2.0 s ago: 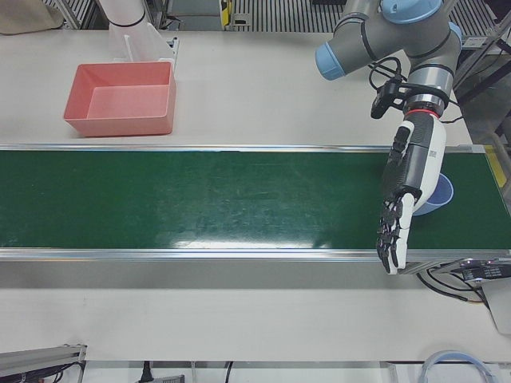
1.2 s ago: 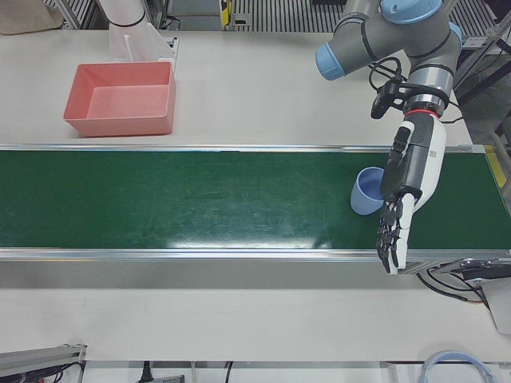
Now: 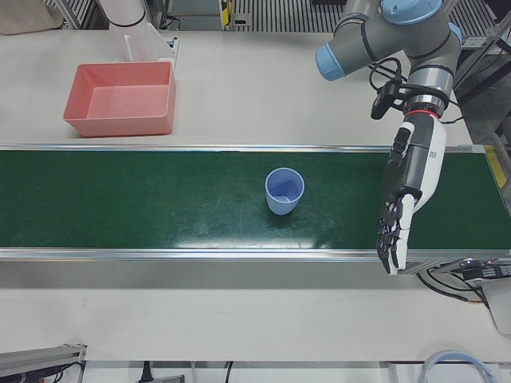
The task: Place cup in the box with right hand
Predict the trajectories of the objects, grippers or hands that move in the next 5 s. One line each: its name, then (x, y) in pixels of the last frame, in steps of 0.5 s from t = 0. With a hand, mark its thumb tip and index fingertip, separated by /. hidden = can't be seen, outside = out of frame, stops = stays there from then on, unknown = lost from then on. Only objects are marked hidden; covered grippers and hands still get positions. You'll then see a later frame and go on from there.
blue plastic cup: (284, 191) (245, 191) (210, 190) (174, 190) (139, 190) (103, 190) (67, 190) (38, 192) (16, 196) (1, 199) hidden

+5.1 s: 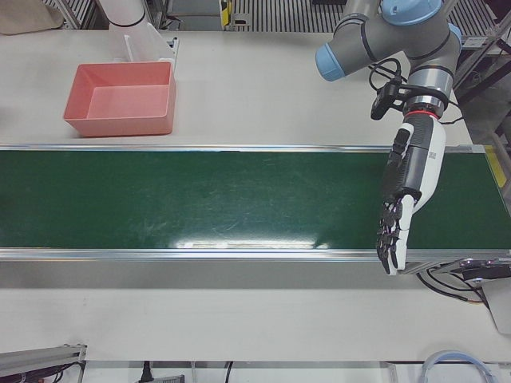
blue plastic cup: hidden hidden hidden hidden (6, 57) (36, 56) (75, 56) (117, 90) (145, 113) stops
left robot hand: outside outside outside outside (2, 30)/(6, 65) (38, 33)/(39, 70) (80, 37)/(77, 78) (67, 28)/(61, 80) (58, 22)/(50, 81) outside outside

